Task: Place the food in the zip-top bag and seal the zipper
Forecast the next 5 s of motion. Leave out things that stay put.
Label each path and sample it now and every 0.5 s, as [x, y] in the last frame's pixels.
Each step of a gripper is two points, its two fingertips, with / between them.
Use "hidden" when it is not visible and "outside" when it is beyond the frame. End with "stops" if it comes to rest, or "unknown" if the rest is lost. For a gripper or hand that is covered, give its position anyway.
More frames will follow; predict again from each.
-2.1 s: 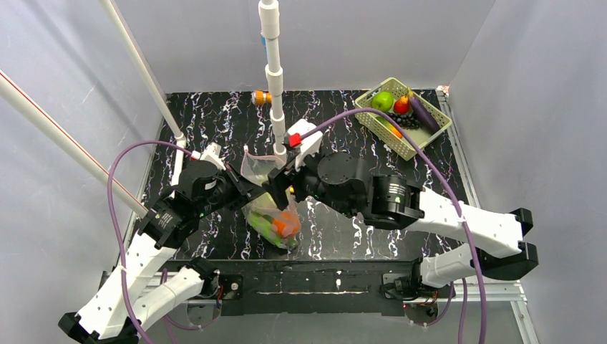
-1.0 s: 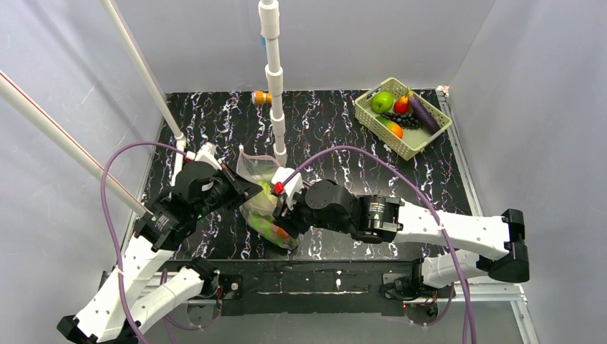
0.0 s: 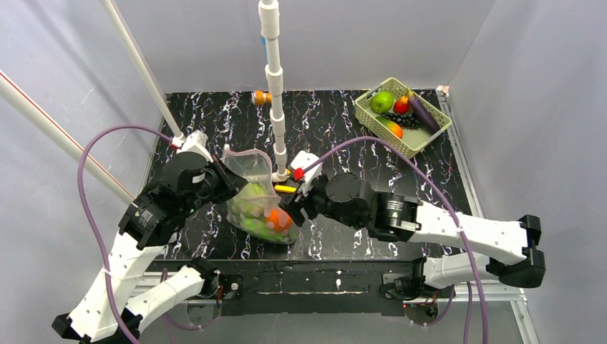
green-orange mango: [391, 127] hidden hidden [391, 127] [391, 127] [388, 126] [383, 123] [378, 120] stops
robot's left gripper: [245, 179]/[245, 179] [242, 179]/[242, 179] [254, 179]/[254, 179] [262, 182]/[262, 182] [263, 183]/[263, 183] [273, 178]/[273, 178] stops
robot's right gripper: [278, 203]/[295, 181] [335, 131]/[365, 127] [371, 104]/[396, 111] [390, 112]/[411, 123] [386, 117]/[405, 128] [381, 125]/[399, 137] [379, 127]/[388, 133] [382, 129]/[389, 133] [376, 114]/[392, 125] [371, 118]/[386, 128] [368, 119]/[384, 131]

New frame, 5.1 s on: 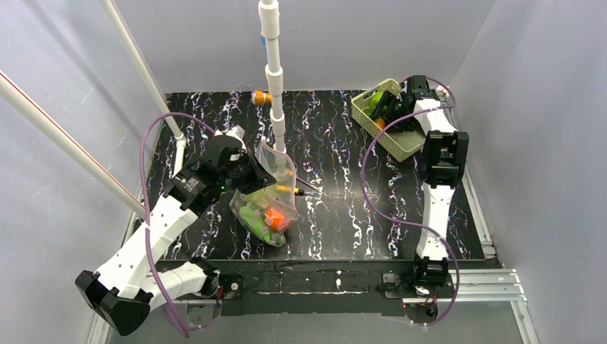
green-orange mango: [377, 118] [376, 115] [377, 110] [361, 113] [319, 146] [280, 183] [268, 170] [274, 177] [272, 186] stops
round orange fruit: [276, 218] [276, 218] [276, 218] [276, 218] [276, 219] [276, 220] [280, 224] [285, 225] stops
green cucumber: [255, 223] [255, 223] [255, 223] [255, 223] [255, 224] [255, 225] [259, 228] [265, 231] stops
light green cabbage: [257, 198] [257, 198] [257, 198] [257, 198] [257, 199] [258, 201] [261, 204] [265, 206] stops
robot's left gripper: [274, 180]/[274, 180] [275, 181]/[275, 181] [275, 182]/[275, 182] [275, 179]/[275, 179] [270, 181]/[270, 181] [272, 183]/[272, 183] [272, 184]/[272, 184] [271, 185]/[271, 185] [270, 185]/[270, 185] [265, 187]/[265, 187] [263, 187]/[263, 187]
robot's right gripper: [368, 120]/[383, 130] [369, 118]/[380, 126] [382, 105]/[394, 113] [356, 117]/[369, 123] [300, 169]/[313, 169] [280, 191]/[298, 189] [269, 179]/[289, 174] [276, 186]/[297, 179] [266, 194]/[294, 177] [281, 169]/[312, 149] [352, 119]/[387, 117]

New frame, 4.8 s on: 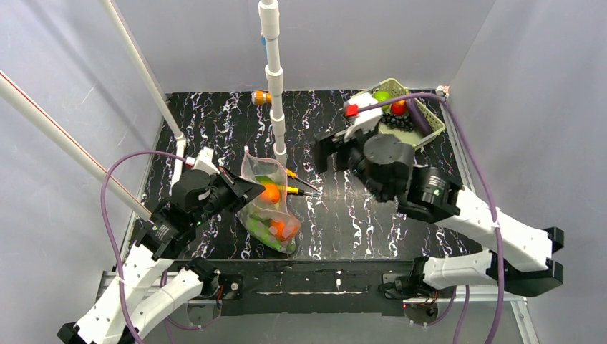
green-orange mango: [268, 189] [270, 189] [272, 189] [275, 187] [278, 186] [285, 181] [286, 181] [284, 182] [284, 182] [285, 182] [289, 182]
robot's left gripper: [263, 187]/[263, 187] [263, 187]/[263, 187] [265, 187]/[265, 187] [267, 186]/[267, 186] [268, 182]/[268, 182] [280, 175]/[280, 175] [278, 176]/[278, 176] [277, 178]/[277, 178] [277, 178]/[277, 178] [278, 178]/[278, 178] [284, 179]/[284, 179]
robot's right gripper: [311, 142]/[345, 129] [361, 111]/[395, 112] [375, 121]/[402, 126] [383, 116]/[408, 122] [392, 111]/[415, 119] [390, 113]/[413, 120] [389, 120]/[412, 125] [391, 128]/[403, 129] [401, 124]/[401, 124] [401, 103]/[422, 106] [412, 107]/[435, 107]

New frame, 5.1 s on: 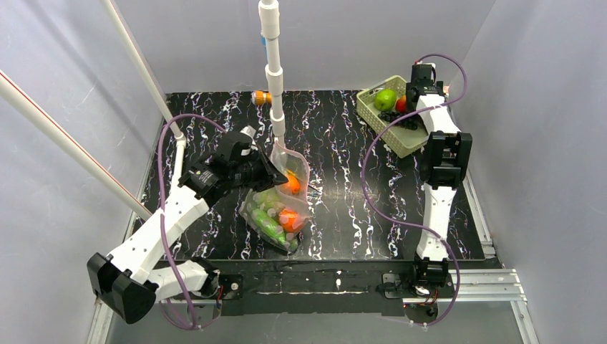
green-orange mango: [290, 181] [290, 181] [290, 181] [290, 181] [287, 183] [285, 183] [282, 184] [277, 187] [275, 190] [276, 193] [278, 205]
purple eggplant: hidden hidden hidden hidden hidden [403, 107] [345, 129] [292, 146] [276, 155] [289, 161] [285, 160]
green cucumber: [268, 226] [268, 226] [268, 226] [268, 227] [267, 229] [267, 229] [270, 231] [271, 233] [271, 234] [271, 234] [277, 236]
robot's left gripper: [286, 180]/[286, 180] [287, 180]/[287, 180] [286, 181]/[286, 181] [289, 176]/[289, 176] [283, 181]/[283, 181] [281, 176]/[281, 176] [276, 179]/[276, 179] [271, 181]/[271, 181] stops
robot's right gripper: [417, 109]/[437, 109] [419, 112]/[438, 111] [418, 111]/[439, 109] [427, 115]/[439, 112] [418, 95]/[431, 92] [394, 111]/[408, 114] [339, 134]/[346, 136] [281, 158]/[286, 151] [266, 164]/[278, 157] [285, 178]/[298, 169] [284, 170]/[297, 161]

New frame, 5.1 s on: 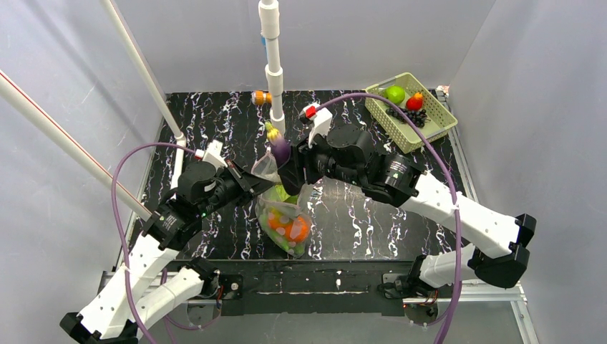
purple eggplant: [284, 160] [284, 174] [284, 186] [279, 174] [268, 167] [271, 172] [271, 172] [277, 173] [272, 173] [271, 179] [277, 190]
robot's right gripper: [279, 170]/[292, 161] [280, 188]/[294, 182] [279, 198]/[293, 192] [285, 192]/[296, 185] [257, 176]/[272, 159] [264, 177]/[282, 158] [254, 159]/[275, 138] [251, 149]/[258, 143] [256, 150]/[264, 142] [262, 172]/[276, 156] [277, 183]/[298, 163]

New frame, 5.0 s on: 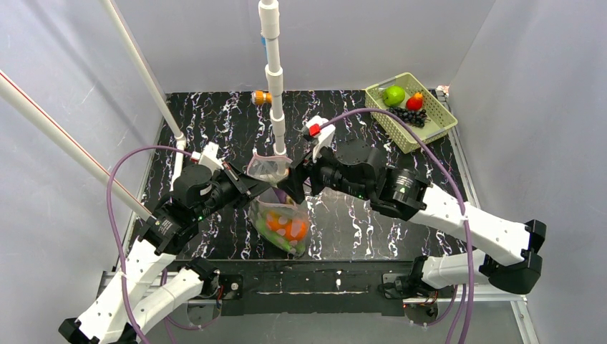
clear zip-top bag: [278, 204] [278, 204] [278, 203] [281, 184] [278, 192] stops
green-orange mango: [279, 213] [279, 213] [279, 214] [283, 195] [281, 199] [280, 200] [279, 200] [270, 204] stops
round orange fruit: [295, 229] [295, 229] [296, 229] [303, 206] [299, 210] [299, 212] [299, 212] [295, 217] stops
green cucumber: [275, 237] [275, 237] [275, 237] [294, 215] [291, 215] [291, 215] [290, 216] [284, 226] [284, 226] [281, 226] [276, 227]
light green cabbage: [267, 211] [267, 211] [267, 211] [283, 180] [280, 184] [280, 185] [280, 184] [273, 191] [279, 188] stops
robot's left gripper: [268, 184]/[268, 184] [268, 185]/[268, 185] [271, 183]/[271, 183] [264, 177]/[264, 177] [263, 187]/[263, 187] [264, 185]/[264, 185] [259, 185]/[259, 185] [256, 187]/[256, 187] [268, 179]/[268, 179] [268, 177]/[268, 177] [267, 171]/[267, 171]
robot's right gripper: [277, 183]/[299, 163] [296, 174]/[318, 166] [281, 183]/[288, 179] [279, 166]/[282, 164] [285, 173]/[310, 153] [355, 116]/[385, 112] [368, 114]/[393, 121] [391, 110]/[415, 122] [410, 99]/[430, 113] [413, 80]/[431, 95] [410, 89]/[424, 101]

